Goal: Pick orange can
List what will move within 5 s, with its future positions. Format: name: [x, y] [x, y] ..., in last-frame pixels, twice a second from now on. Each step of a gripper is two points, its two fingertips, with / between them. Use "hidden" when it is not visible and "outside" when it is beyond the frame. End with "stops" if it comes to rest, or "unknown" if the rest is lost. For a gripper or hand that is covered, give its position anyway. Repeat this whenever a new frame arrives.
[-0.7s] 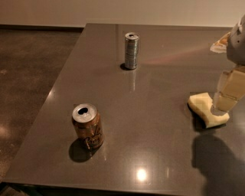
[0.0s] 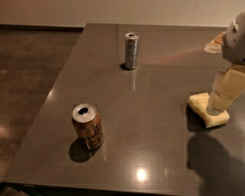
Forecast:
orange soda can: [88, 126] [88, 126] [88, 126] [88, 126] [88, 126] [88, 126] [88, 126] [88, 126] [89, 125] [90, 121] [96, 106]
robot gripper: [205, 49]/[212, 113] [177, 55]/[187, 119] [149, 61]/[162, 126] [123, 68]/[139, 134] [105, 76]/[120, 140] [94, 84]/[108, 148] [86, 88]/[99, 153] [81, 93]/[91, 154] [81, 102]/[86, 143] [84, 104]/[85, 131] [89, 88]/[91, 116]

